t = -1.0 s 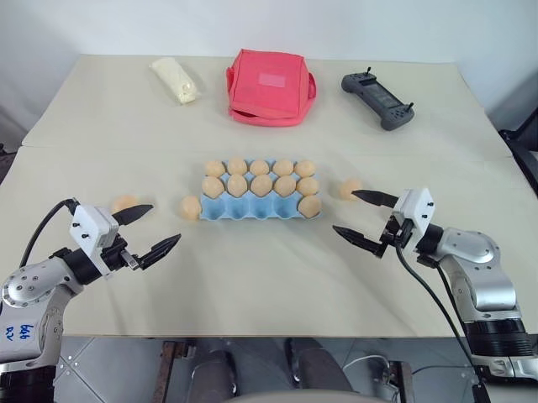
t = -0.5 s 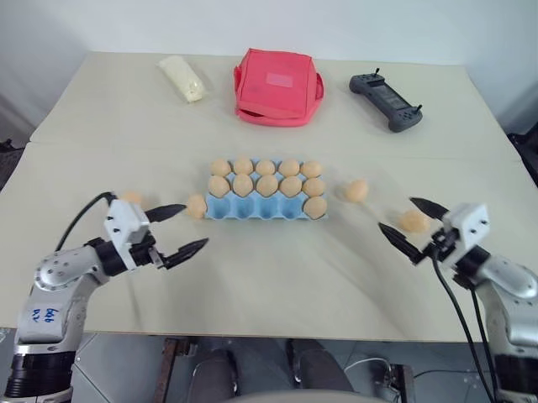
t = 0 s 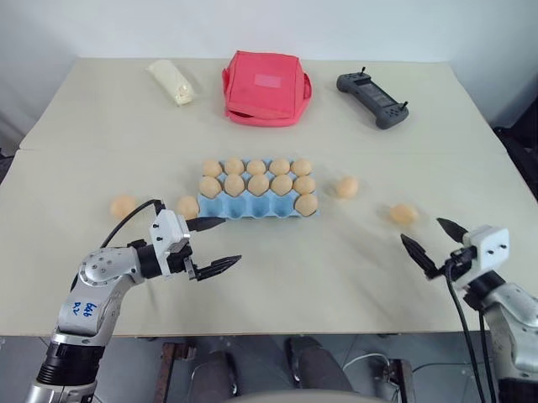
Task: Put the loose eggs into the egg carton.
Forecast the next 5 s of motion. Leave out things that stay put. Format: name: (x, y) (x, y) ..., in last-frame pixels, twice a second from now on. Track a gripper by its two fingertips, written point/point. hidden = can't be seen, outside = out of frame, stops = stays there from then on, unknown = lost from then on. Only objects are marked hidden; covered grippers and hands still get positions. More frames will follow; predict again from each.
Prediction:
brown egg: (403, 214) (407, 215) (374, 198) (293, 192) (285, 204) (282, 204) (280, 203) (277, 203) (271, 202) stops
brown egg: (347, 187) (350, 188) (347, 187) (349, 186) (348, 187) (346, 186) (344, 186) (322, 181) (282, 175) (246, 203) (246, 207)
brown egg: (188, 207) (190, 207) (187, 208) (187, 209) (188, 207) (187, 207) (185, 208) (181, 209) (174, 212) stops
brown egg: (124, 207) (129, 207) (123, 209) (122, 208) (123, 207) (123, 208) (122, 210) (117, 211) (108, 215) stops
left gripper: (226, 220)/(242, 256) (221, 224)/(237, 259) (203, 225)/(223, 258) (181, 221)/(205, 250) (183, 218)/(208, 247) (192, 215)/(216, 244) (202, 211)/(224, 241) (185, 214)/(210, 243) (157, 219)/(186, 245) (156, 222)/(185, 246) (127, 233)/(159, 256)
right gripper: (436, 218)/(400, 233) (403, 202)/(385, 214) (357, 184)/(347, 195) (284, 175)/(274, 194) (312, 168)/(293, 201) (329, 162)/(309, 191) (346, 157)/(325, 180) (316, 161)/(300, 182) (272, 163)/(264, 186) (250, 175)/(235, 209) (308, 189)/(297, 225)

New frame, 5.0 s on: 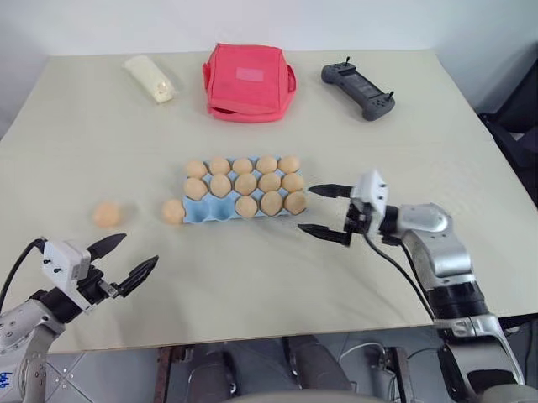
brown egg: (272, 203) (276, 201) (279, 201) (281, 201) (283, 201) (281, 201) (279, 201) (283, 201) stops
brown egg: (246, 207) (251, 205) (254, 204) (256, 203) (258, 203) (257, 203) (254, 204) (259, 204) stops
brown egg: (173, 212) (179, 209) (182, 207) (184, 208) (208, 203) (230, 200) (230, 202) (235, 201) stops
brown egg: (108, 215) (114, 210) (117, 208) (120, 208) (125, 207) (122, 207) (119, 208) (122, 207) (124, 206) (125, 208) (162, 189)
left gripper: (127, 233)/(159, 256) (136, 227)/(166, 248) (171, 203)/(198, 223) (179, 202)/(198, 217) (203, 197)/(221, 212) (217, 193)/(236, 213) (199, 192)/(220, 222) (91, 251)/(130, 264) (72, 212)/(116, 218) (110, 200)/(135, 204) (166, 174)/(182, 181)
right gripper: (308, 189)/(297, 225) (330, 201)/(320, 239) (320, 197)/(312, 237) (319, 195)/(309, 233) (319, 196)/(308, 234) (320, 197)/(308, 236) (321, 201)/(309, 240) (308, 201)/(302, 244) (306, 198)/(300, 242) (302, 198)/(295, 240) (301, 196)/(293, 238)

